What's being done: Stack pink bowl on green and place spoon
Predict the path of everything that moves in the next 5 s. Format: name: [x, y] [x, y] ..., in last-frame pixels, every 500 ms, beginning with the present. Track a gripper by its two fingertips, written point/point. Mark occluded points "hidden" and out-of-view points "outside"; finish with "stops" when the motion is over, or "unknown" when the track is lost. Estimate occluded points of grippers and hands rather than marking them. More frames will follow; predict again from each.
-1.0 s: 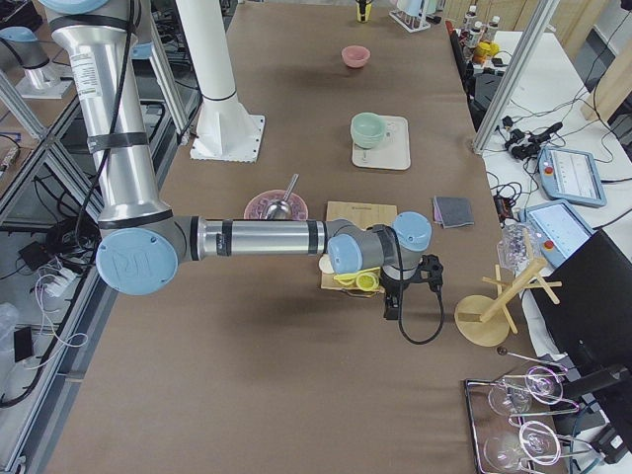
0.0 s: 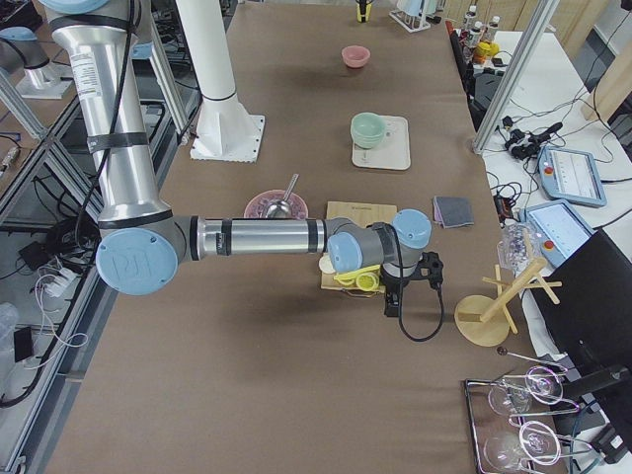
small pink bowl: [355, 56] [355, 56] [355, 56] [355, 56] [355, 56] [355, 56] [355, 58] [355, 61] [368, 66] [381, 79] [381, 97]
left gripper: [362, 21]/[362, 19] [365, 21]/[365, 19] [366, 25]/[366, 23] [365, 33]/[365, 31] [364, 41]/[364, 38] [358, 48]/[358, 45] [354, 54]/[354, 50] [354, 57]/[354, 54] [366, 62]/[366, 59] [378, 75]/[378, 72] [377, 93]/[377, 90]
right gripper: [391, 317]/[391, 312] [390, 313]/[390, 308] [388, 305]/[388, 299] [387, 293]/[387, 287] [386, 281]/[386, 275] [384, 269]/[384, 263] [381, 257]/[381, 251] [379, 244]/[380, 238] [374, 238]/[375, 232] [367, 239]/[368, 232] [361, 238]/[362, 232]

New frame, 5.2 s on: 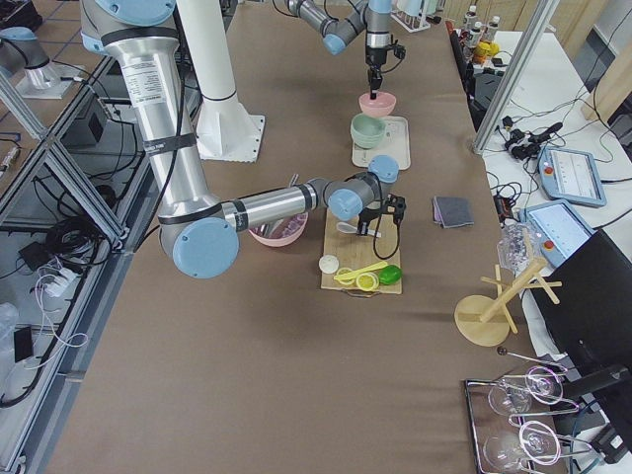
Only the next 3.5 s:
small pink bowl: [377, 104] [374, 112] [371, 120] stops
white spoon: [357, 230] [364, 189] [372, 148] [375, 130] stops
left gripper: [373, 100]/[373, 97] [370, 87]/[370, 84] [366, 74]/[366, 70] [364, 59]/[364, 56] [362, 43]/[362, 40] [361, 27]/[361, 24] [356, 18]/[356, 16] [350, 16]/[350, 14]
right gripper: [360, 235]/[361, 230] [368, 193]/[369, 188] [376, 151]/[377, 146] [382, 154]/[382, 149] [384, 196]/[384, 190] [387, 238]/[387, 232] [390, 288]/[390, 283] [392, 339]/[392, 333]

